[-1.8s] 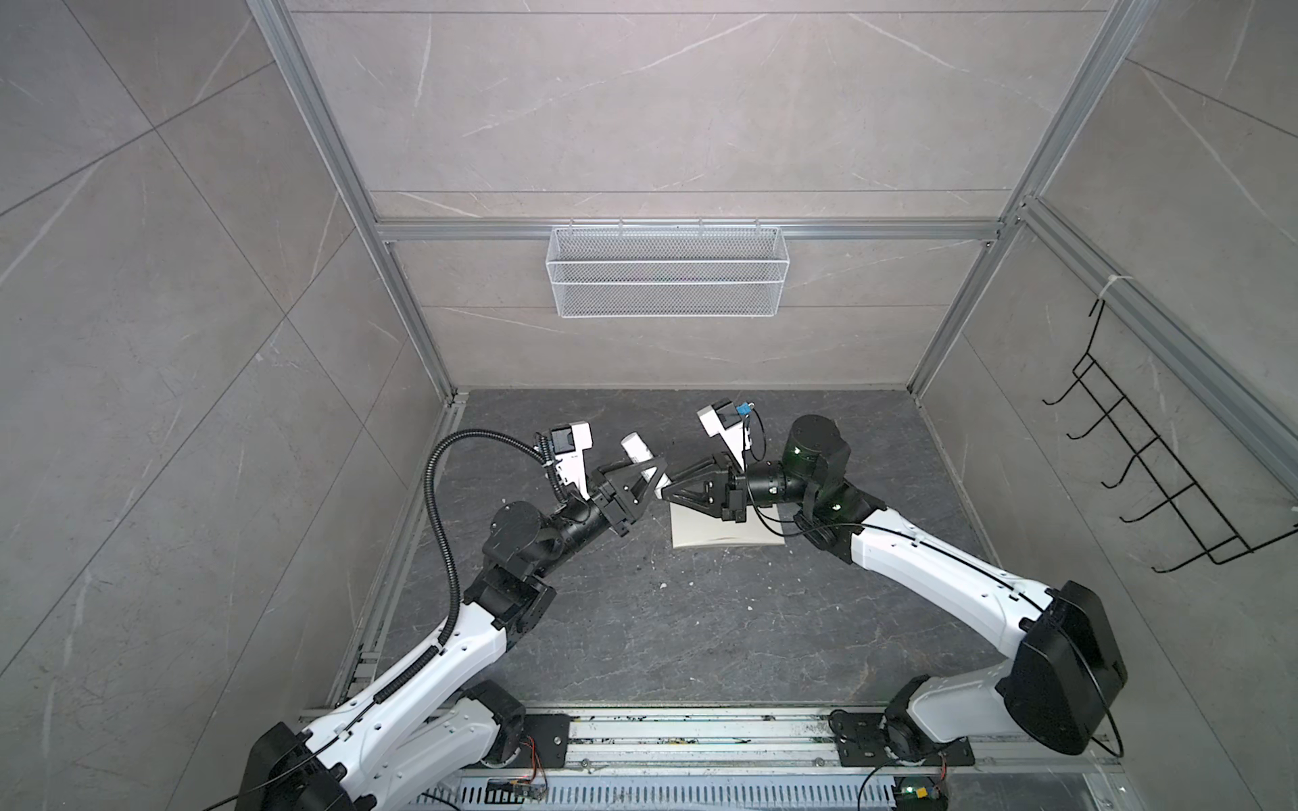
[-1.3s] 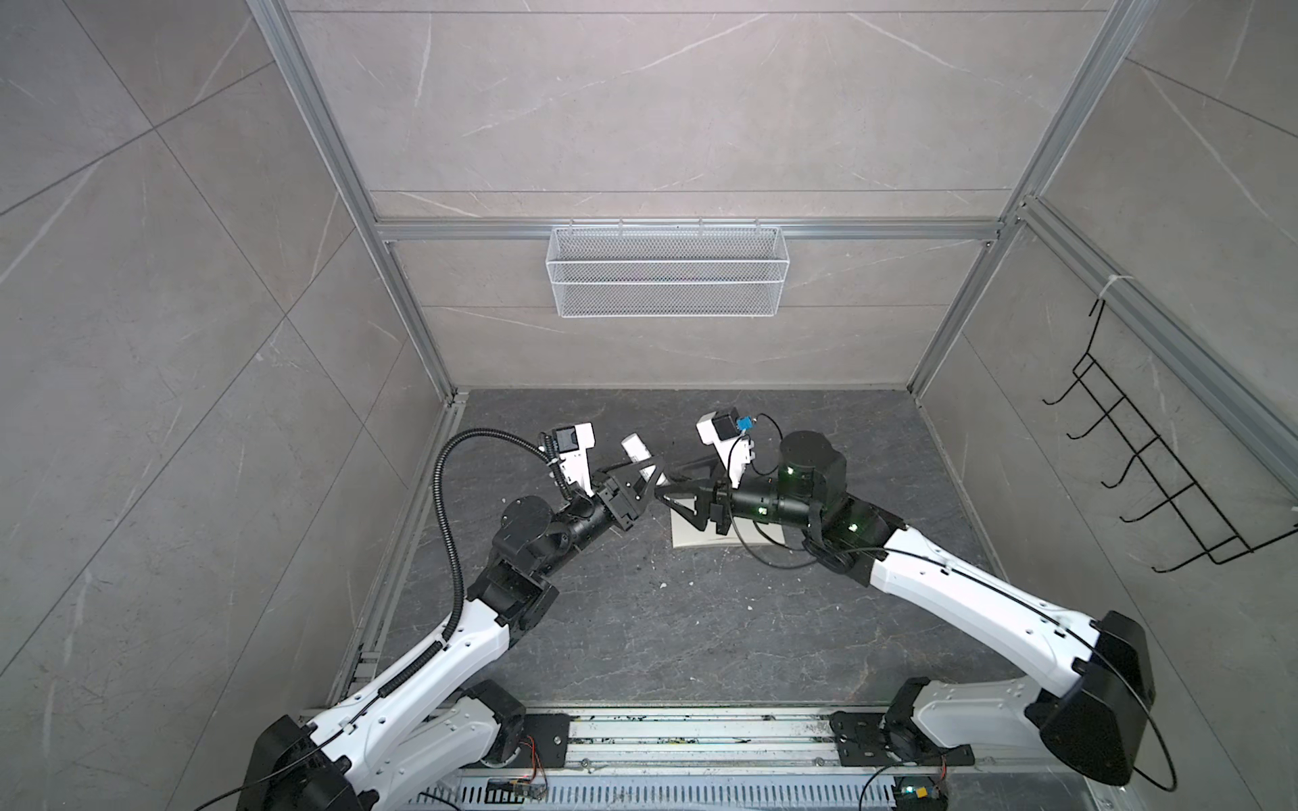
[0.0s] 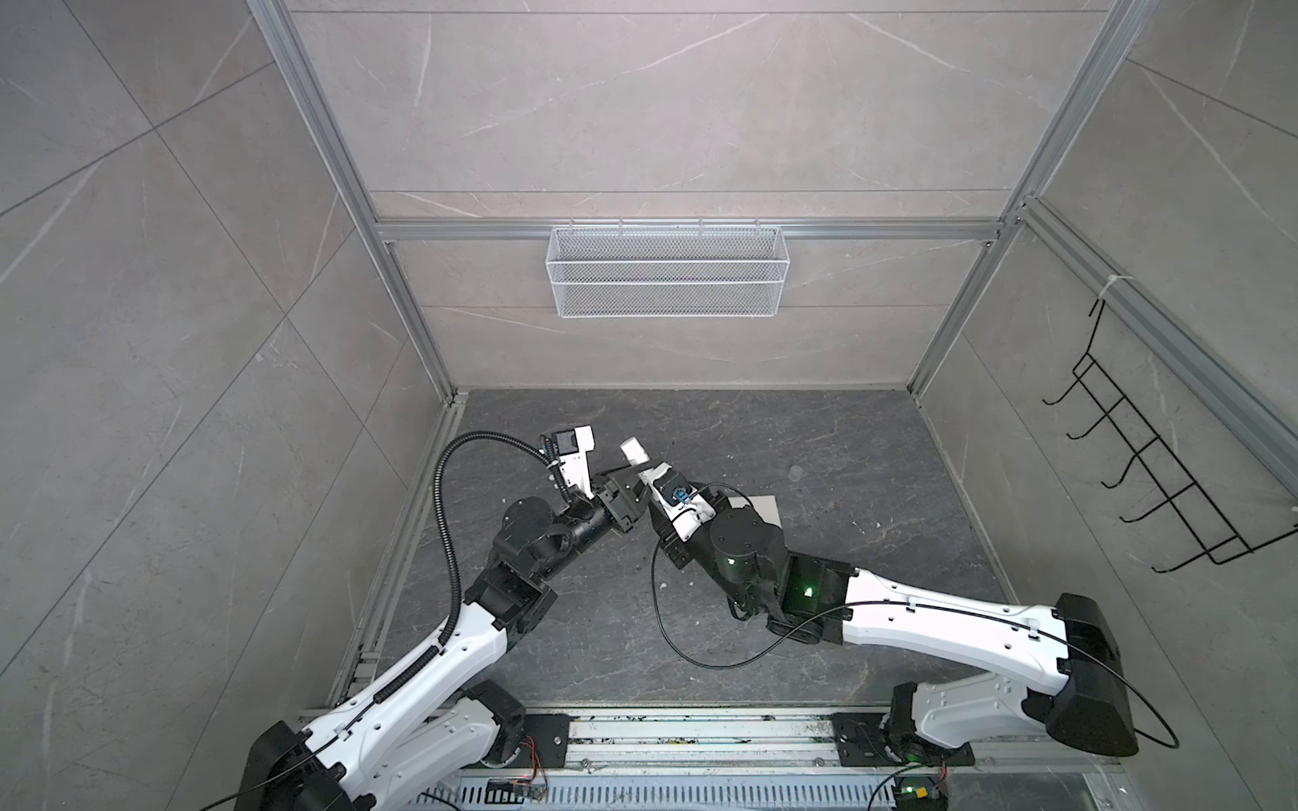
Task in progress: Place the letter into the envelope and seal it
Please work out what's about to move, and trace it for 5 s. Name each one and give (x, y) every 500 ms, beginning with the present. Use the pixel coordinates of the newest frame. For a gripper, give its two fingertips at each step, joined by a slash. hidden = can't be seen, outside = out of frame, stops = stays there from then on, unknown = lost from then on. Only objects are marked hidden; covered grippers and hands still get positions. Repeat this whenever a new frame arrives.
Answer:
right gripper: (649, 491)/(665, 474) (651, 485)/(661, 476) (657, 503)/(667, 491) (667, 510)/(677, 492) (661, 501)/(675, 485) (650, 501)/(675, 475) (649, 493)/(671, 472) (651, 483)/(665, 470) (655, 480)/(666, 472) (667, 483)/(675, 475) (672, 484)/(679, 474)

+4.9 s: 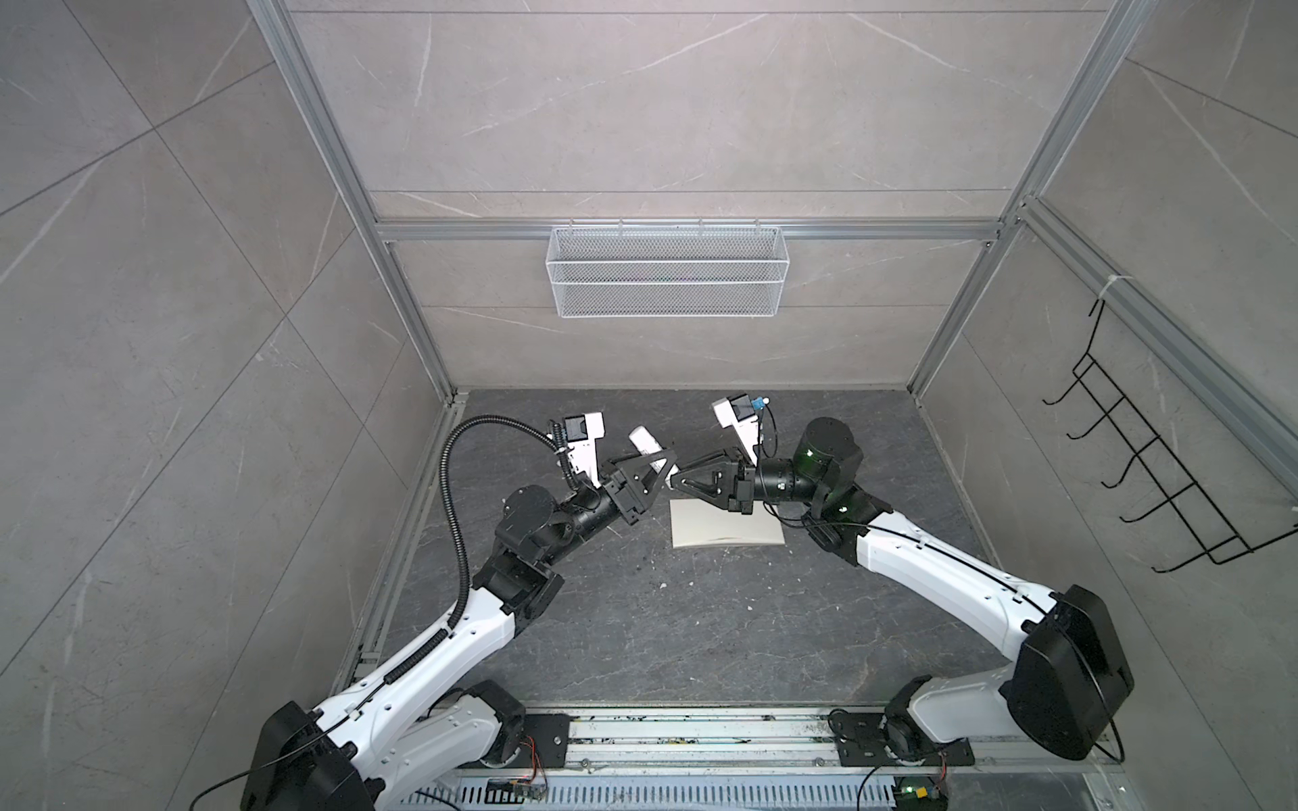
right gripper: (673, 481)/(679, 470) (669, 492)/(679, 483) (654, 505)/(684, 478) (654, 499)/(680, 474) (661, 489)/(675, 477) (663, 489)/(676, 478) (664, 491)/(677, 475) (667, 490)/(677, 478) (666, 494)/(681, 477) stops

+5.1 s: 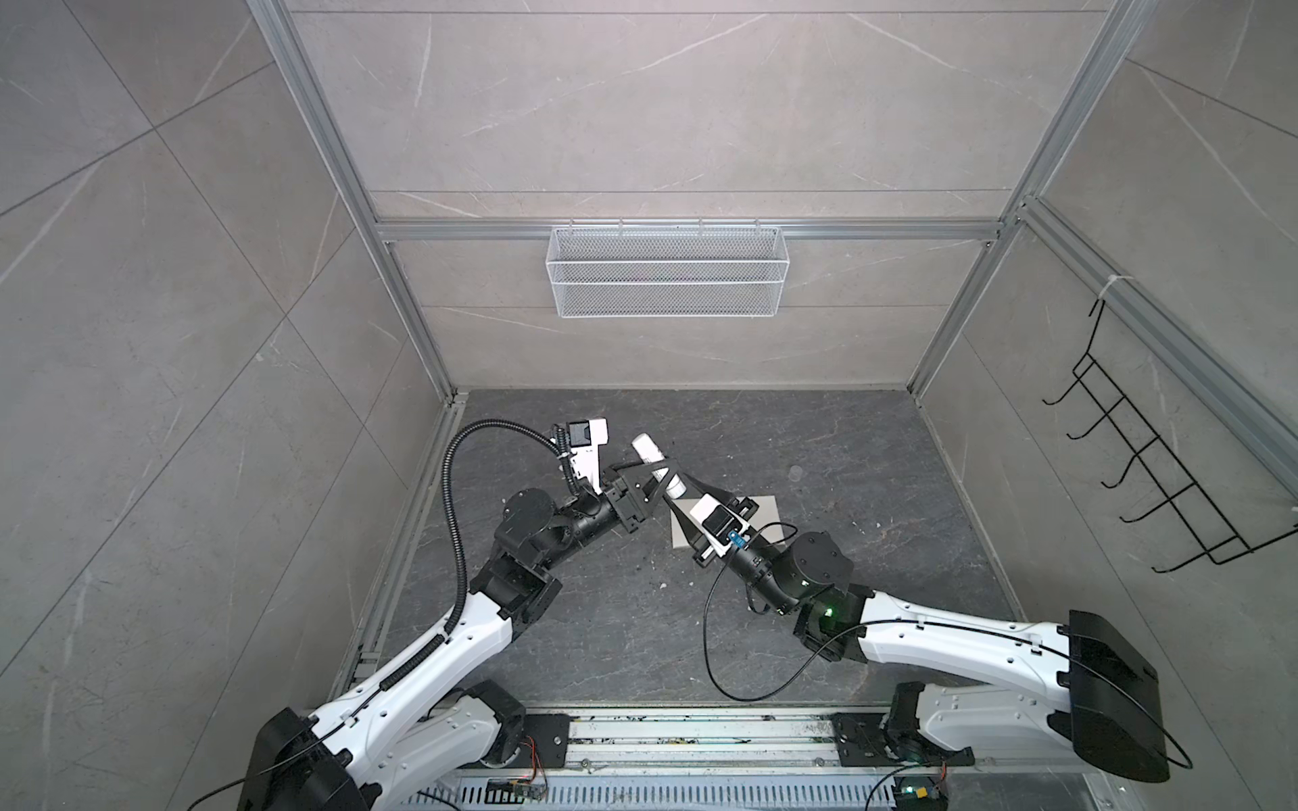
left gripper: (667, 458)/(675, 470) (667, 458)/(675, 470) (664, 456)/(672, 467) (662, 451)/(668, 463) (657, 446)/(665, 458) (653, 442)/(658, 452) (653, 444)/(659, 454) (655, 445)/(660, 455) (655, 442)/(659, 452) (653, 439)/(658, 449) (647, 447)/(656, 461)
right gripper: (663, 499)/(685, 474) (667, 495)/(681, 481) (664, 490)/(678, 478) (663, 485)/(675, 474) (662, 489)/(681, 472) (660, 505)/(696, 469) (653, 501)/(693, 465) (648, 490)/(682, 460) (645, 481)/(672, 456) (646, 472)/(664, 453) (666, 460)/(680, 447)

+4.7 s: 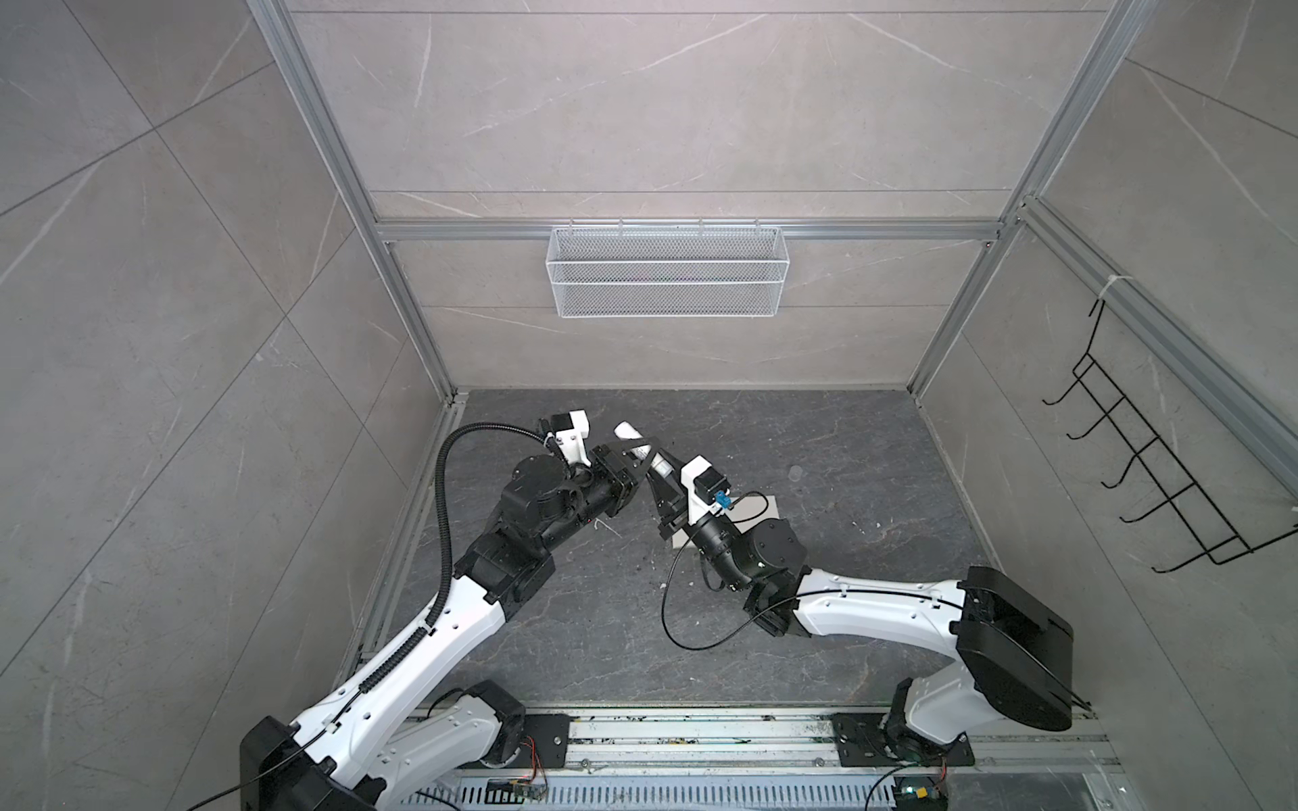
white glue stick: (643, 450) (683, 440) (737, 453) (786, 495) (820, 529) (838, 550) (841, 553) (837, 551) (824, 546) (796, 537) (749, 540)
cream paper envelope: (726, 521) (726, 521) (726, 521) (726, 521) (726, 521) (726, 521) (723, 523) (715, 549) (712, 566) stops
left gripper: (653, 438)/(657, 448) (642, 456)/(656, 472) (657, 478)/(668, 493) (697, 519)/(703, 528) (719, 543)/(728, 552) (728, 541)/(738, 551) (728, 542)/(738, 552) (730, 575)/(738, 585) (732, 590)/(740, 600) (706, 574)/(713, 582) (675, 552)/(675, 562)
right gripper: (647, 468)/(661, 452) (682, 453)/(697, 443) (733, 461)/(744, 453) (781, 501)/(789, 491) (814, 535)/(818, 522) (832, 556)/(834, 542) (835, 559)/(837, 545) (831, 557)/(833, 542) (818, 552)/(820, 538) (788, 544)/(790, 529) (743, 548)/(743, 534)

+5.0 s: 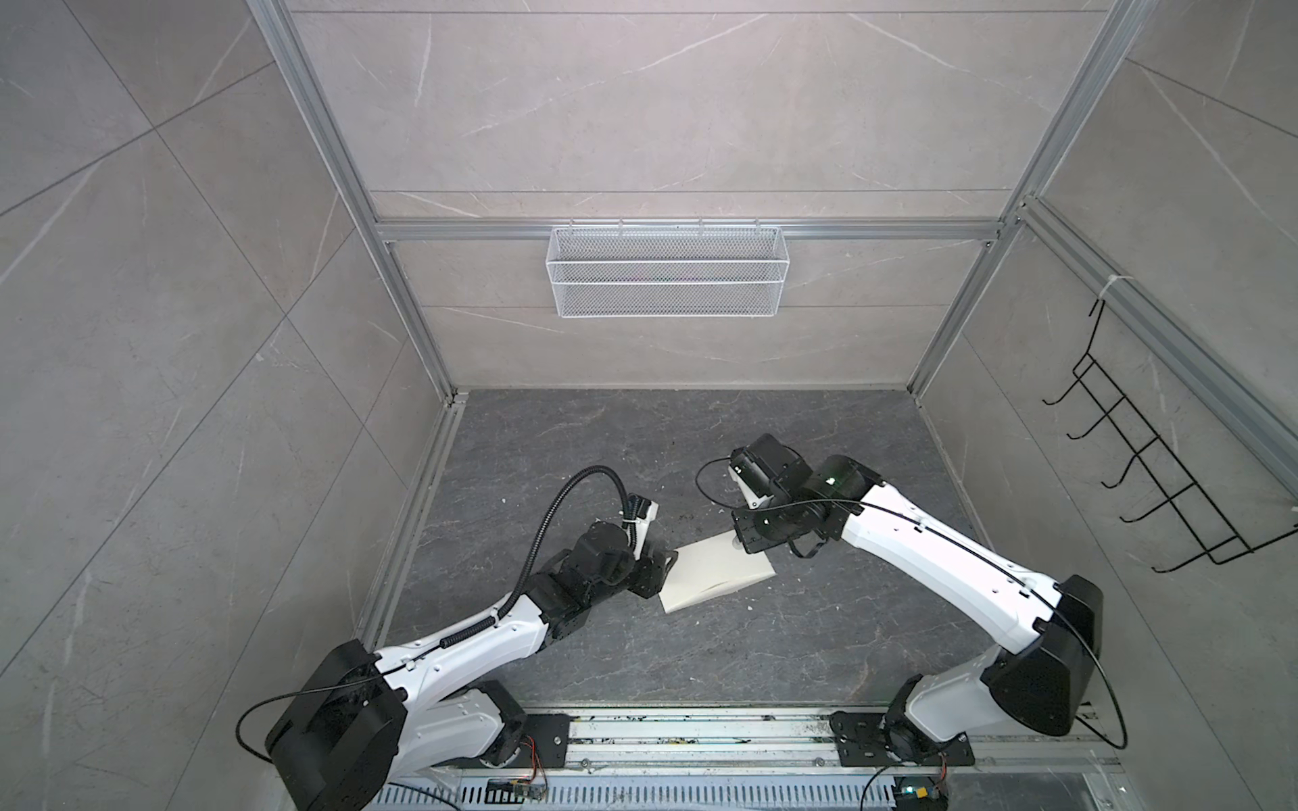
white glue stick: (750, 539) (724, 545) (707, 550) (699, 556) (698, 559) (700, 558) (704, 554) (714, 547) (726, 543) (740, 539) (759, 533)
right gripper: (744, 547)/(744, 533) (718, 554)/(718, 539) (703, 559)/(703, 544) (695, 564)/(695, 550) (694, 567)/(694, 553) (696, 566)/(696, 551) (700, 562)/(700, 547) (710, 556)/(710, 541) (722, 551)/(722, 537) (736, 547)/(736, 533) (755, 541)/(755, 527)

